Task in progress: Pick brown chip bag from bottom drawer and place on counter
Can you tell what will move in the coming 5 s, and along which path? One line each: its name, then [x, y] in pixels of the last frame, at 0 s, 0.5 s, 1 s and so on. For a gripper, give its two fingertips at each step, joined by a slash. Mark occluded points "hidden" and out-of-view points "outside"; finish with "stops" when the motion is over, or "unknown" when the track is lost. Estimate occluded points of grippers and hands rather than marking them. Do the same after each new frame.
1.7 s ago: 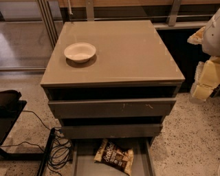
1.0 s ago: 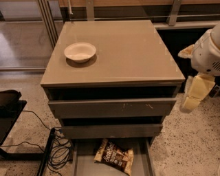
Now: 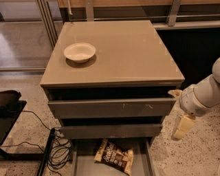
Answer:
robot gripper with yellow fingers: [168, 92]/[174, 139] [163, 102]/[167, 147] [156, 115]/[158, 158] [151, 125]/[150, 167] [147, 129]/[146, 169] [142, 131]/[139, 171] [136, 134]/[132, 172] [132, 137]/[127, 174] [130, 138]/[126, 174] [129, 139]/[125, 174] [127, 141]/[123, 175]

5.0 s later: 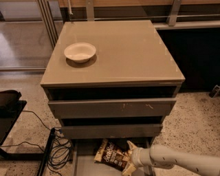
brown chip bag: [115, 156] [115, 156] [115, 156] [115, 156] [115, 156] [115, 156] [115, 157] [114, 157] [114, 158] [117, 160] [121, 161]
robot gripper with yellow fingers: [127, 141]/[123, 175] [126, 143]/[121, 175] [124, 144]/[119, 175] [123, 144]/[117, 174] [121, 145]/[114, 173] [119, 145]/[113, 170] [117, 149]/[113, 165] [115, 153]/[113, 162] [116, 154]/[114, 161] [118, 155]/[117, 162] [122, 156]/[121, 163]

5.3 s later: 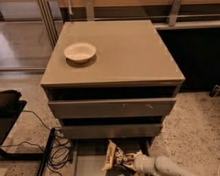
brown chip bag: [124, 160] [125, 156] [126, 151] [129, 141] [131, 137] [134, 125] [138, 113] [138, 96] [138, 81] [138, 81] [140, 73]
robot gripper with yellow fingers: [124, 156]/[123, 163] [126, 151]/[125, 160] [127, 144]/[126, 155] [131, 135]/[130, 147] [132, 130]/[132, 143] [136, 118]/[136, 131] [141, 105]/[140, 120] [142, 86]/[141, 103] [141, 69]/[140, 86] [141, 68]/[140, 86] [143, 60]/[141, 77]

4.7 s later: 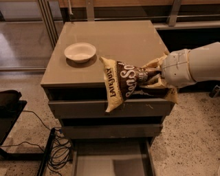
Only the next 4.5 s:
brown chip bag: [138, 81] [141, 69] [143, 56] [141, 43] [140, 40] [140, 42] [138, 47] [137, 48] stops
robot gripper with yellow fingers: [141, 68]/[140, 86] [144, 55]/[142, 73] [147, 43]/[144, 60] [146, 30]/[141, 47] [145, 29]/[139, 44] [145, 31]/[140, 46] [144, 36]/[138, 50] [143, 38]/[137, 51] [143, 37]/[137, 51] [147, 28]/[139, 61]

